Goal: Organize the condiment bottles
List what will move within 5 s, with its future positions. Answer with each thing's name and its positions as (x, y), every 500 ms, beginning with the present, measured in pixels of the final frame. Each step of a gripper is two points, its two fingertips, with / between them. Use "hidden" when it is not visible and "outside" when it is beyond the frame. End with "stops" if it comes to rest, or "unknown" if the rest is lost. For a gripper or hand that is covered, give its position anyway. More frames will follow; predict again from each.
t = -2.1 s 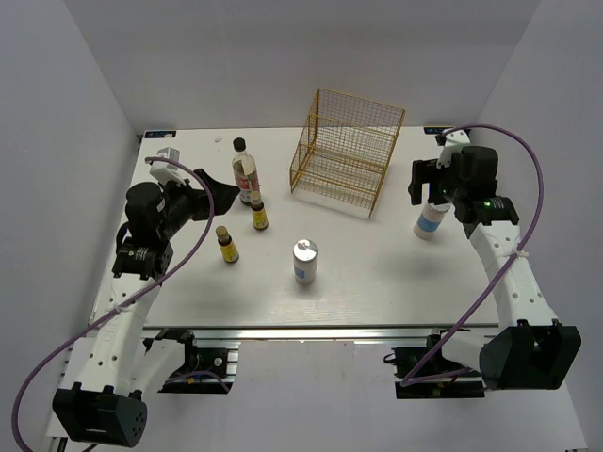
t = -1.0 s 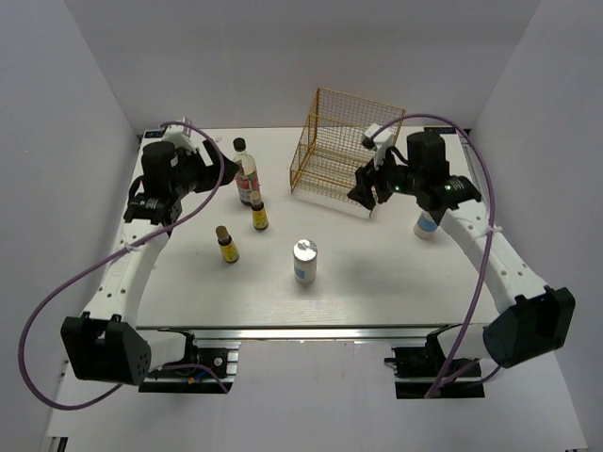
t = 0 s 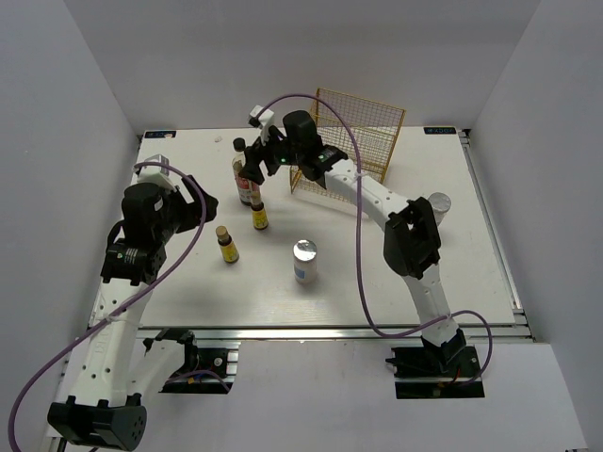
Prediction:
tall red-label bottle: (245, 174) (245, 174) (245, 172) (243, 168) (250, 149) (297, 89) (365, 70) (389, 81) (385, 94) (377, 137) (374, 137)
robot's left gripper: (188, 208)/(215, 200) (188, 211)/(215, 202) (189, 212)/(216, 204) (189, 214)/(216, 206) (190, 208)/(218, 200) (194, 205)/(221, 198) (201, 205)/(227, 198) (204, 207)/(229, 200) (206, 208)/(231, 201) stops
robot's right gripper: (240, 173)/(253, 155) (234, 160)/(248, 144) (234, 151)/(241, 143) (232, 148)/(239, 141) (233, 132)/(241, 125) (289, 59)/(299, 52) (367, 31)/(379, 26) (388, 42)/(400, 39) (385, 52)/(396, 48) (377, 109)/(387, 105) (372, 103)/(394, 93)

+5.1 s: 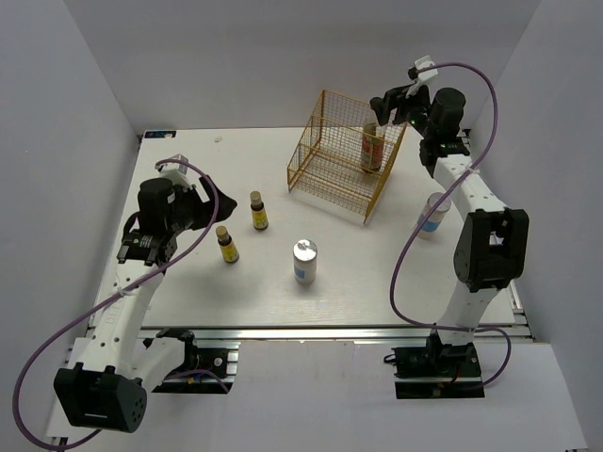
white blue-label shaker: (432, 216) (432, 216) (432, 216) (432, 216) (432, 216) (418, 206) (378, 179) (330, 133) (330, 125) (331, 133) (333, 144)
robot's left gripper: (210, 209)/(235, 202) (213, 209)/(235, 203) (223, 211)/(243, 207) (257, 210)/(281, 212) (258, 208)/(283, 211) (255, 209)/(280, 211) (254, 210)/(279, 211) (252, 213)/(277, 215) stops
robot's right gripper: (372, 100)/(395, 89) (374, 86)/(397, 73) (365, 156)/(379, 134) (409, 199)/(439, 189) (429, 208)/(459, 205) (427, 207)/(448, 205) (392, 179)/(407, 165) (325, 131)/(340, 117) (324, 122)/(341, 109) (325, 133)/(341, 121) (326, 142)/(342, 131)

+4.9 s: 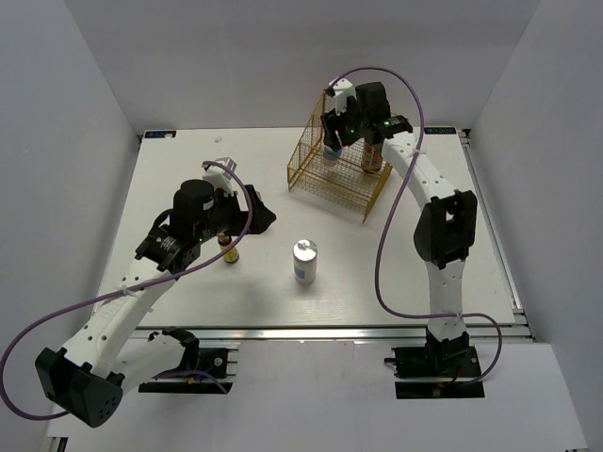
white blue-label shaker: (333, 143) (333, 147) (334, 155) stops
white blue-label shaker: (304, 262) (304, 262) (304, 262) (304, 262) (304, 262) (304, 262) (303, 262) (307, 253) (338, 192) (373, 138) (377, 139)
robot's left gripper: (249, 215)/(274, 215) (248, 215)/(274, 215) (249, 215)/(274, 215) (248, 215)/(273, 214) (240, 211)/(265, 210) (227, 215)/(253, 213) (225, 217)/(252, 214) (226, 216)/(252, 213) (227, 215)/(254, 212) (233, 211)/(259, 210) (233, 211)/(259, 210)
robot's right gripper: (326, 141)/(342, 130) (326, 145)/(341, 134) (325, 143)/(343, 130) (328, 136)/(346, 120) (333, 242)/(329, 214) (315, 273)/(312, 244) (299, 270)/(300, 243) (297, 264)/(299, 243) (323, 194)/(334, 178) (366, 123)/(385, 113) (370, 124)/(389, 117)

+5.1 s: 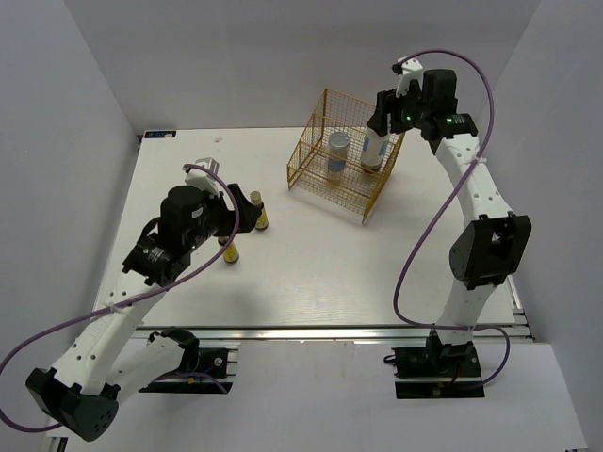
white blue-label shaker: (377, 139) (374, 163) (373, 166) (364, 168) (371, 170) stops
small yellow-label bottle: (258, 211) (258, 211) (258, 211) (258, 211) (258, 211) (258, 211) (258, 210) (259, 210) (280, 197) (341, 153) (351, 167)
robot's left gripper: (233, 211)/(259, 210) (235, 212)/(261, 210) (237, 212)/(263, 211) (237, 213)/(263, 212) (240, 214)/(258, 213) (204, 227)/(230, 220) (200, 241)/(227, 232) (201, 244)/(227, 235) (202, 246)/(228, 237) (207, 240)/(234, 233) (208, 240)/(235, 234)
robot's right gripper: (370, 123)/(389, 116) (366, 151)/(383, 143) (365, 155)/(383, 147) (366, 146)/(385, 136) (346, 143)/(346, 142) (272, 211)/(283, 192) (253, 206)/(266, 186) (251, 200)/(257, 190) (266, 185)/(271, 179) (342, 135)/(350, 128) (348, 151)/(355, 146)

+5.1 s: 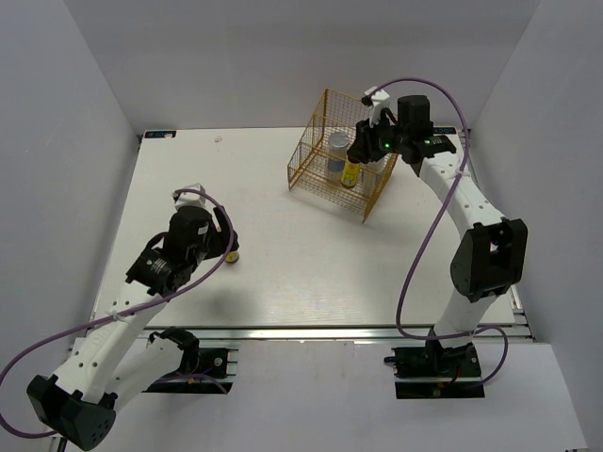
small yellow-label bottle: (352, 169) (355, 185) stops
small yellow-label bottle: (227, 245) (227, 245) (227, 245) (227, 245) (229, 241) (249, 213) (296, 152) (321, 158) (322, 172) stops
robot's left gripper: (208, 240)/(235, 234) (209, 240)/(236, 234) (209, 240)/(236, 233) (207, 240)/(234, 234) (217, 236)/(226, 234) (237, 197)/(248, 197) (286, 136)/(296, 136) (311, 139)/(321, 141) (315, 157)/(325, 159) (313, 153)/(334, 158) (308, 149)/(334, 155)
robot's right gripper: (348, 152)/(356, 147) (350, 171)/(357, 166) (344, 173)/(359, 162) (351, 155)/(369, 140) (355, 157)/(374, 140) (370, 155)/(370, 155) (374, 163)/(374, 163) (378, 168)/(378, 168) (380, 169)/(380, 169) (381, 173)/(381, 173) (374, 179)/(388, 169)

